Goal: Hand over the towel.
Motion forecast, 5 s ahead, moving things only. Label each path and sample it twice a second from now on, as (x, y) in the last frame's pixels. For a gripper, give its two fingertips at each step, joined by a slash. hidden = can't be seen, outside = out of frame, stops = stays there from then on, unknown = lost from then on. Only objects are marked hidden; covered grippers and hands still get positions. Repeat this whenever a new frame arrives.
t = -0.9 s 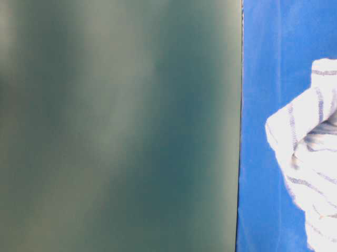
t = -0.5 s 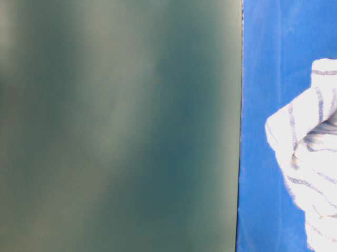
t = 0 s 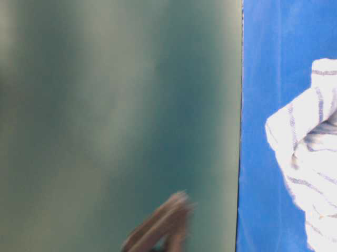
white towel with blue stripes: (313, 153) (322, 155) (315, 153) (225, 106) (201, 111) (178, 117) (162, 137) (158, 179) (156, 185) (155, 181) (154, 169)
left gripper: (193, 205)/(182, 195) (336, 149)/(321, 149) (313, 152)/(308, 149) (161, 121)/(154, 121) (126, 126)/(122, 127) (91, 132)/(93, 133) (69, 138)/(74, 139) (66, 143)/(71, 145) (63, 140)/(68, 143) (58, 145)/(61, 150) (49, 183)/(25, 195)
right gripper: outside outside outside outside outside outside (120, 109)/(123, 102) (124, 171)/(128, 159) (126, 183)/(129, 173) (127, 180)/(130, 173) (129, 169)/(131, 162)

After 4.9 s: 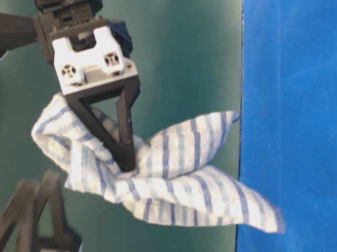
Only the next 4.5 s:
white towel with blue stripes: (154, 171) (155, 165) (213, 162) (272, 159) (308, 160) (312, 167) (314, 171) stops
left gripper: (53, 173)/(29, 182) (37, 222)/(11, 242) (38, 223)/(12, 242) (40, 223)/(13, 242) (42, 224)/(15, 243) (46, 223)/(20, 243) (48, 223)/(22, 244) outside outside outside
right gripper: (128, 170)/(131, 164) (129, 163)/(132, 158) (209, 161)/(210, 157) (289, 160)/(290, 157) (302, 154)/(304, 151) (216, 141)/(222, 136) (164, 133)/(172, 127) outside outside outside

